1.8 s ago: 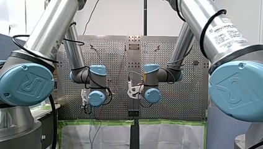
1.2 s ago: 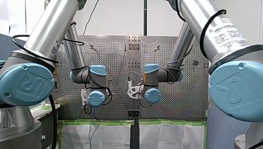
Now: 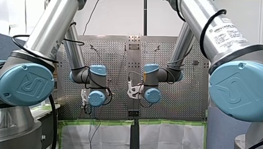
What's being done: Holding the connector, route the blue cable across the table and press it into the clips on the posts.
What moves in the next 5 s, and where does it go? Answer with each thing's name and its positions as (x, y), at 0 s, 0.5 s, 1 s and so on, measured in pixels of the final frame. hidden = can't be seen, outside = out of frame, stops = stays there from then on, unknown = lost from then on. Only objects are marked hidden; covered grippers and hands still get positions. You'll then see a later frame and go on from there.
robot's right gripper: (141, 89) (141, 89) (141, 89) (141, 89) (141, 89) (141, 89) (141, 89) (141, 89) (141, 91) (143, 104) (138, 100)

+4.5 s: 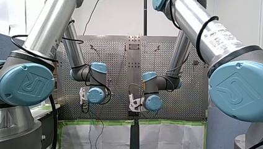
blue cable with connector: (94, 116) (94, 113) (91, 106) (88, 99) (86, 91) (84, 89) (83, 88) stops
robot's left gripper: (106, 91) (105, 86) (95, 78) (91, 68) (89, 56) (88, 47) (86, 47) (86, 48) (83, 47) stops
robot's right gripper: (143, 104) (138, 100) (129, 80) (123, 60) (120, 54) (118, 52) (116, 49) (114, 43) (109, 41) (109, 44) (109, 44)

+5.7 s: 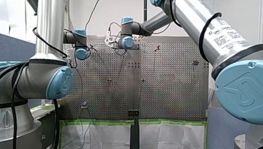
robot's left gripper: (82, 48) (81, 50) (82, 49) (79, 52) (80, 49) (83, 50) (87, 48) (92, 45) (96, 42) (99, 46) (102, 46)
robot's right gripper: (113, 45) (115, 45) (115, 46) (115, 47) (115, 48) (115, 48) (116, 48) stops

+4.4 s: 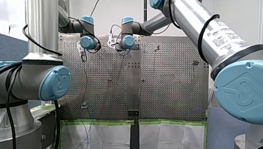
blue cable with connector: (86, 86) (85, 86) (84, 86) (83, 86) (83, 86) (86, 89) (88, 87) (87, 84) (85, 81) (83, 80) (81, 80)
robot's left gripper: (99, 45) (101, 44) (101, 47) (101, 48) (99, 48) (98, 55) (97, 70) (99, 77) (100, 80) (101, 79) (100, 85)
robot's right gripper: (117, 48) (117, 48) (117, 48) (117, 49) (117, 52) (117, 55) (118, 65) (119, 76) (121, 79) stops

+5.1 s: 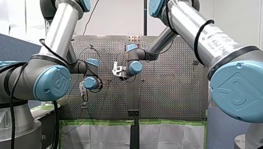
robot's left gripper: (101, 84) (102, 80) (102, 80) (100, 82) (100, 83) (100, 81) (103, 77) (107, 76) (116, 77) (118, 79) (120, 78)
robot's right gripper: (121, 78) (124, 79) (127, 79) (129, 79) (130, 79) (132, 79) stops

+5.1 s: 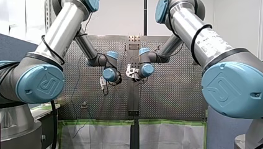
blue cable with connector: (83, 77) (83, 77) (83, 76) (84, 75) (88, 73) (90, 72) (91, 72) (91, 71) (91, 70) stops
robot's left gripper: (120, 79) (118, 81) (117, 79) (117, 71) (116, 62) (117, 55) (117, 51) (116, 48) (117, 47) (118, 51) (118, 52)
robot's right gripper: (134, 79) (134, 79) (134, 79) (134, 72) (135, 61) (135, 49) (136, 44) (136, 46) (137, 46) (141, 47) (143, 48)

